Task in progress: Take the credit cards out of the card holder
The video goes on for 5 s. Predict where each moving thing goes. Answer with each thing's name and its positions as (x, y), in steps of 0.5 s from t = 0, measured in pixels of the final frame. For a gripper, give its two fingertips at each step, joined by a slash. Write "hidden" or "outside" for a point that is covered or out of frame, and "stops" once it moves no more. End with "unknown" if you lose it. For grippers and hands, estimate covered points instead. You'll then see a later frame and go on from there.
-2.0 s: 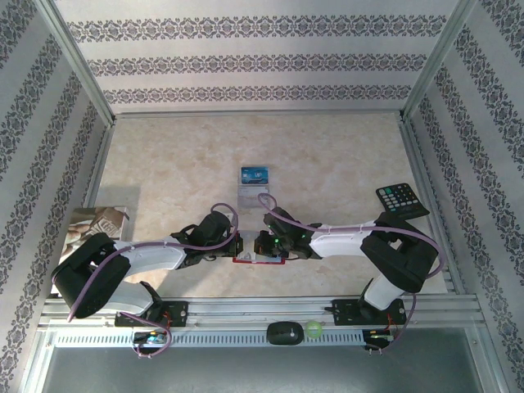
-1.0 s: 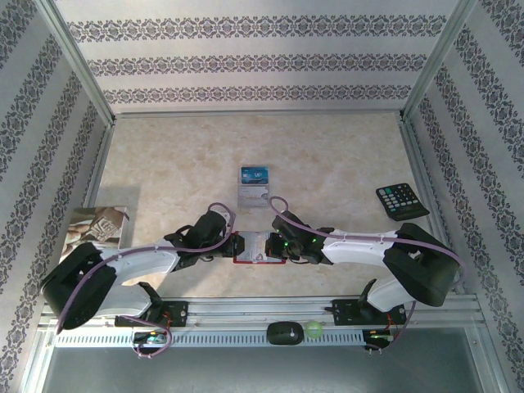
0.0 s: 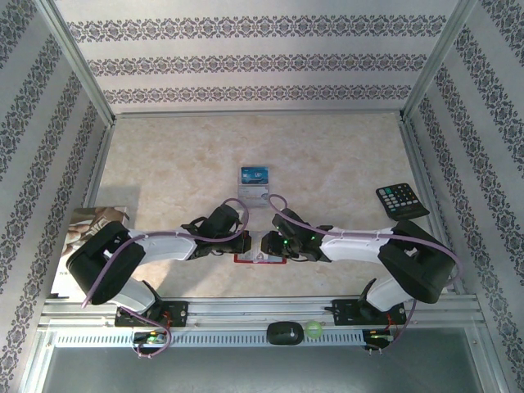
white credit card: (264, 246) (267, 242) (274, 222) (260, 188) (255, 191) stops
robot's left gripper: (250, 244)/(250, 244) (251, 244)/(252, 244) (244, 236)/(253, 237) (213, 226)/(237, 226) (196, 229)/(221, 226) (192, 232)/(218, 227) (192, 234)/(217, 228) (192, 233)/(217, 227) (197, 235)/(220, 228) stops
robot's right gripper: (264, 246)/(270, 248) (265, 242)/(265, 242) (279, 220)/(279, 220) (262, 186)/(262, 186) (254, 186)/(254, 186) (256, 185)/(256, 184) (257, 188)/(257, 188) (249, 178)/(252, 169) (245, 197)/(255, 191) (241, 239)/(251, 232) (240, 248)/(249, 241)

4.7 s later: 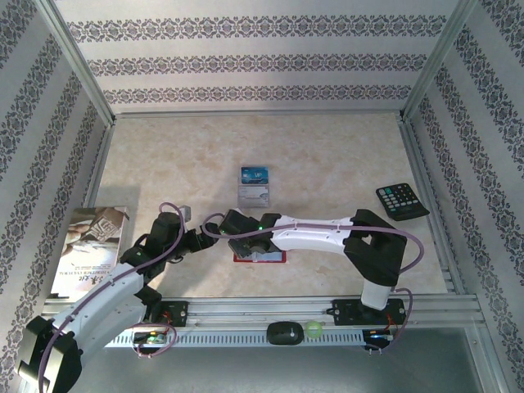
robot's left gripper: (197, 237)/(218, 231) (197, 237)/(217, 231) (204, 242)/(219, 238) (199, 237)/(218, 232) (203, 239)/(217, 236) (229, 246)/(232, 246) (242, 247)/(243, 247) (242, 249)/(243, 249) (242, 246)/(244, 246) (241, 247)/(245, 246) (244, 253)/(246, 252)
robot's right gripper: (238, 245)/(248, 237) (241, 248)/(246, 244) (243, 247)/(243, 247) (238, 249)/(247, 243) (243, 249)/(244, 249) (245, 247)/(245, 246) (248, 248)/(248, 248) (258, 245)/(258, 245) (265, 248)/(265, 248) (249, 248)/(249, 248) (250, 250)/(250, 250)

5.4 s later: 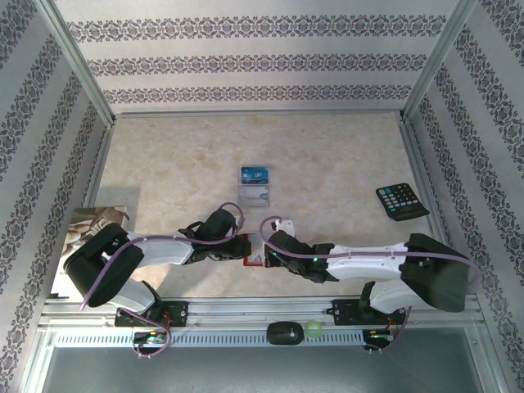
white credit card: (256, 250) (258, 249) (256, 250) (256, 250) (256, 250) (257, 249) (258, 248) (258, 248) (265, 247) stops
robot's right gripper: (268, 248)/(268, 248) (280, 241)/(288, 241) (267, 248)/(270, 248) (287, 249)/(292, 249) (258, 235)/(263, 235) (264, 252)/(266, 252) (264, 250)/(267, 250) (263, 251)/(264, 251) (271, 247)/(271, 247) (280, 250)/(281, 250) (274, 247)/(275, 247)

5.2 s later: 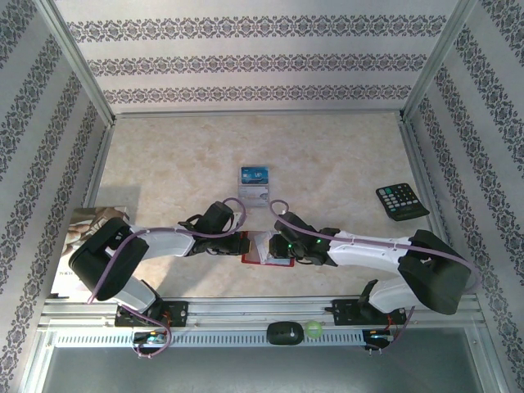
white credit card: (266, 247) (265, 247) (269, 243) (275, 236) (270, 220) (262, 188) (256, 185) (255, 185) (254, 188) (254, 190) (254, 195)
robot's left gripper: (249, 249)/(250, 249) (250, 248)/(251, 248) (250, 248)/(251, 248) (247, 246)/(254, 246) (238, 243)/(253, 243) (222, 234)/(243, 231) (202, 236)/(224, 230) (197, 240)/(220, 232) stops
robot's right gripper: (272, 247)/(276, 247) (268, 246)/(277, 247) (274, 243)/(274, 243) (280, 233)/(281, 233) (274, 218)/(274, 218) (268, 186)/(269, 186) (254, 180)/(254, 180) (257, 179)/(257, 179) (258, 183)/(258, 183) (257, 183)/(257, 183) (257, 184)/(258, 179)

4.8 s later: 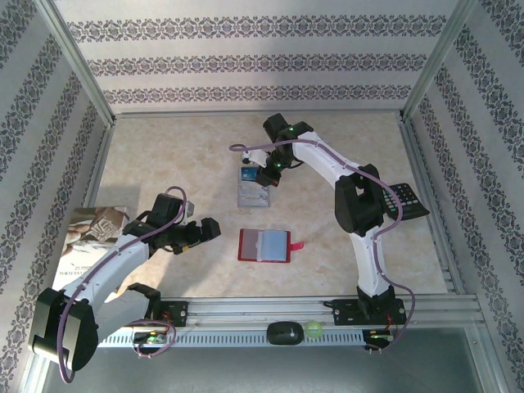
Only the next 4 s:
robot's left gripper: (195, 243)/(218, 233) (194, 234)/(217, 226) (175, 196)/(201, 187) (154, 189)/(182, 187) (159, 181)/(187, 183) (150, 188)/(178, 187) (150, 183)/(178, 182) stops
robot's right gripper: (258, 183)/(258, 183) (253, 174)/(257, 166) (276, 175)/(297, 169) (322, 175)/(354, 180) (363, 192)/(394, 202) (359, 188)/(388, 196) (349, 174)/(378, 178) stops

